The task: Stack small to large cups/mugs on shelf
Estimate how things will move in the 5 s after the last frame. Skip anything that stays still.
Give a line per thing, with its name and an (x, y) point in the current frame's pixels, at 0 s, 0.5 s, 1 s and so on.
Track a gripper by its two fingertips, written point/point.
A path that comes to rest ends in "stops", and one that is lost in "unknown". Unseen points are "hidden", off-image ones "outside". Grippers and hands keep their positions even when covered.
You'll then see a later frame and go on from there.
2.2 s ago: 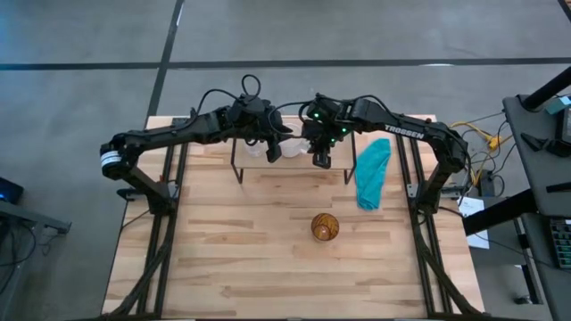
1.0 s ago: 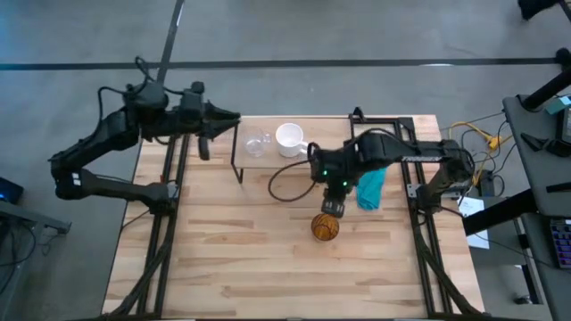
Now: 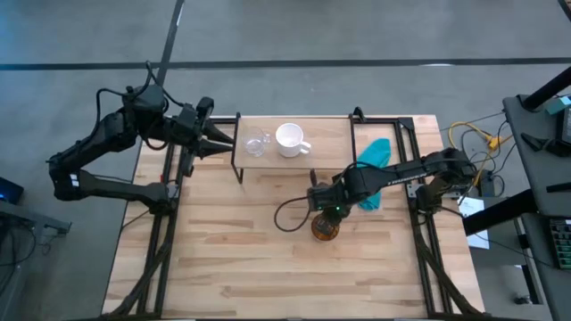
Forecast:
amber glass tumbler: (325, 227) (325, 227) (325, 227) (320, 218) (323, 172) (329, 142) (333, 137) (336, 139) (336, 142) stops
robot's left gripper: (235, 143)/(234, 148) (235, 143)/(234, 147) (235, 141)/(234, 146) (235, 141)/(234, 145) (235, 141)/(234, 145) (244, 143)/(243, 147) (248, 143)/(247, 147) (249, 141)/(248, 145) (250, 140)/(249, 144) (258, 141)/(257, 146) (257, 140)/(256, 144)
robot's right gripper: (330, 220)/(332, 217) (332, 218)/(334, 216) (329, 219)/(331, 216) (326, 212)/(326, 212) (334, 163)/(334, 163) (338, 131)/(338, 131) (342, 125)/(342, 125) (343, 131)/(343, 131) (345, 135)/(345, 135) (343, 135)/(344, 134) (335, 131)/(337, 129)

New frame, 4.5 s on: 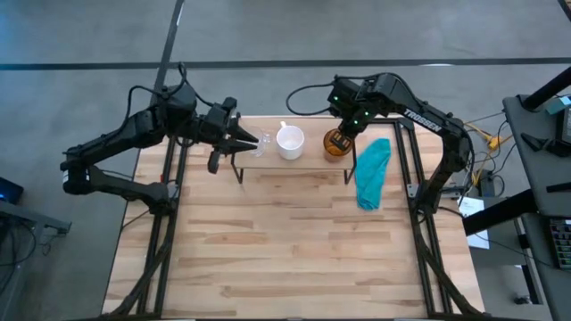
robot's left gripper: (258, 141)/(257, 146) (257, 140)/(256, 144) (256, 140)/(255, 144) (256, 140)/(255, 144) (256, 140)/(255, 144) (256, 140)/(255, 145) (256, 140)/(255, 145) (256, 140)/(255, 144) (256, 140)/(255, 144) (250, 149)/(250, 153) (249, 131)/(250, 134)
robot's right gripper: (343, 135)/(344, 134) (335, 131)/(337, 129) (334, 122)/(337, 118) (333, 140)/(335, 137) (331, 163)/(334, 160) (326, 167)/(328, 164) (329, 167)/(331, 163) (329, 162)/(331, 159) (329, 158)/(332, 155) (322, 175)/(324, 172) (295, 185)/(296, 181)

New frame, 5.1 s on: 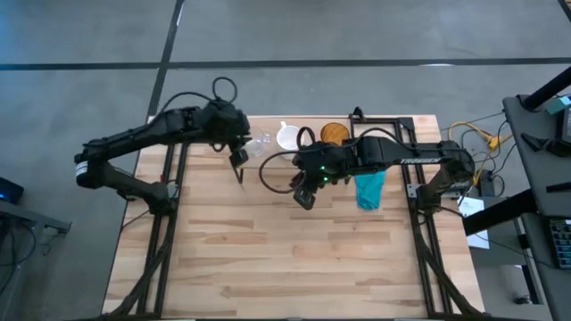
robot's left gripper: (250, 133)/(251, 137) (242, 140)/(243, 144) (240, 144)/(238, 148) (246, 144)/(245, 147) (246, 141)/(244, 145) (245, 143)/(244, 146) (247, 137)/(246, 140) (239, 119)/(239, 124) (198, 109)/(199, 114) (153, 119)/(153, 123) (139, 142)/(139, 145)
robot's right gripper: (291, 184)/(292, 180) (294, 185)/(295, 181) (294, 185)/(295, 182) (294, 185)/(295, 182) (294, 185)/(295, 182) (294, 185)/(295, 182) (294, 185)/(295, 181) (299, 179)/(300, 176) (310, 180)/(311, 176) (349, 154)/(350, 150) (354, 168)/(354, 164)

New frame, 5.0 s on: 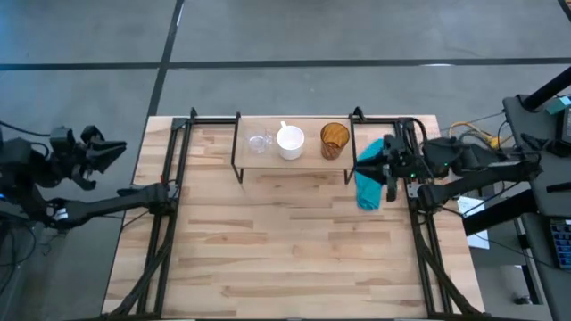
robot's left gripper: (139, 142)/(139, 145) (168, 156)/(168, 159) (191, 160)/(191, 163) (203, 164)/(203, 167) (213, 166)/(213, 168) (223, 175)/(223, 177) (227, 177)/(228, 179) (230, 180)/(230, 182) (230, 180)/(231, 182) (228, 177)/(228, 179) (226, 176)/(226, 178)
robot's right gripper: (354, 168)/(354, 164) (371, 195)/(369, 191) (376, 196)/(374, 192) (371, 197)/(369, 194) (363, 197)/(362, 194) stops

